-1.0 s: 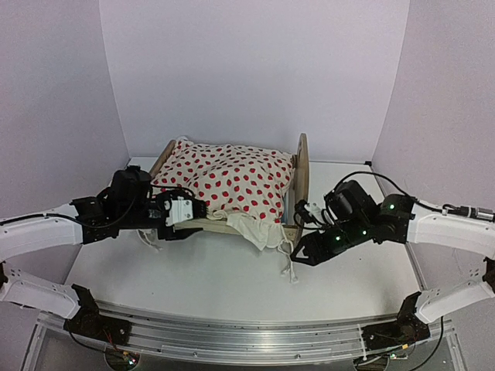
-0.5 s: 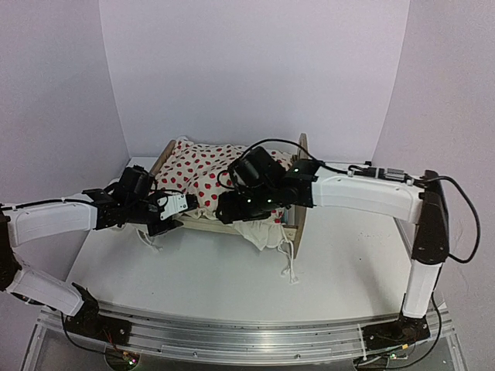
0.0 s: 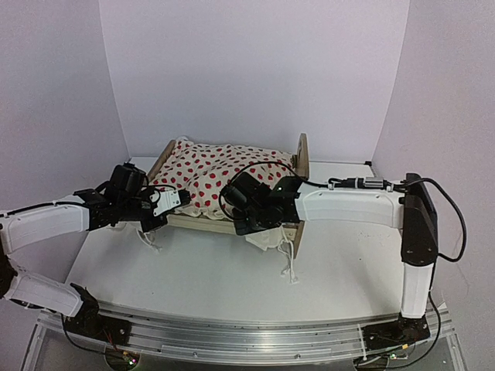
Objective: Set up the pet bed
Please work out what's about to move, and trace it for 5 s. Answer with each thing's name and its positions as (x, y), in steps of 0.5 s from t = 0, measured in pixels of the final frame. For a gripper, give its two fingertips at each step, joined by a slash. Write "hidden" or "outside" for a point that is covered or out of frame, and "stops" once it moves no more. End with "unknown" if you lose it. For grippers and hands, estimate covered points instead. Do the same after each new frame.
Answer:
wooden pet bed frame: (230, 193) (230, 193) (231, 193) (233, 192) (239, 191) (245, 190) stops
large strawberry-print ruffled mattress: (221, 187) (220, 191) (220, 193) (220, 194) (226, 194) (232, 193) stops
small strawberry-print pillow: (115, 204) (115, 204) (115, 204) (115, 204) (119, 199) (122, 193) (157, 151) (204, 179) (213, 184) (216, 184) (279, 151)
robot's left gripper: (172, 210)/(172, 211) (157, 199)/(157, 199) (157, 224)/(157, 225) (159, 181)/(164, 202) (111, 180)/(132, 190) (117, 200)/(118, 200) (145, 152)/(145, 153) (194, 176)/(194, 177) (208, 178)/(208, 179) (214, 174)/(209, 182) (207, 133)/(200, 165)
robot's right gripper: (248, 221)/(249, 221) (268, 215)/(268, 215) (252, 235)/(263, 232) (291, 203)/(303, 202) (292, 184)/(307, 182) (283, 168)/(297, 165) (267, 134)/(282, 135) (225, 145)/(240, 146) (217, 188)/(234, 185) (225, 186)/(225, 186) (288, 148)/(288, 148)

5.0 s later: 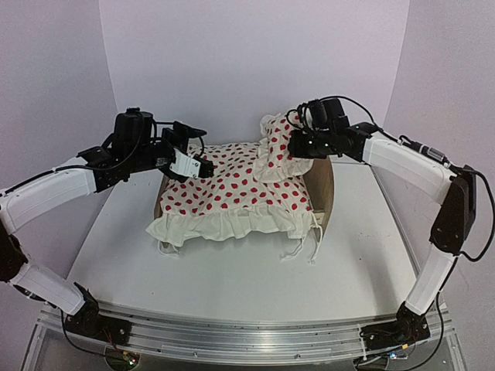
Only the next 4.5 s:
small strawberry-print pillow: (283, 148) (288, 153) (293, 159) stops
robot's left gripper: (204, 134)/(199, 166) (194, 144)/(190, 177) (194, 147)/(190, 179) (194, 147)/(190, 179) (182, 144)/(182, 177) (122, 157)/(142, 179) (125, 200)/(139, 215) (154, 226)/(158, 244) (148, 205)/(156, 219) (122, 201)/(141, 214)
robot's right gripper: (291, 147)/(291, 147) (297, 152)/(297, 152) (298, 158)/(307, 156) (296, 147)/(313, 138) (287, 145)/(295, 142) (289, 138)/(317, 134) (364, 167)/(390, 174) (361, 191)/(387, 198) (364, 196)/(390, 202) (362, 210)/(388, 214)

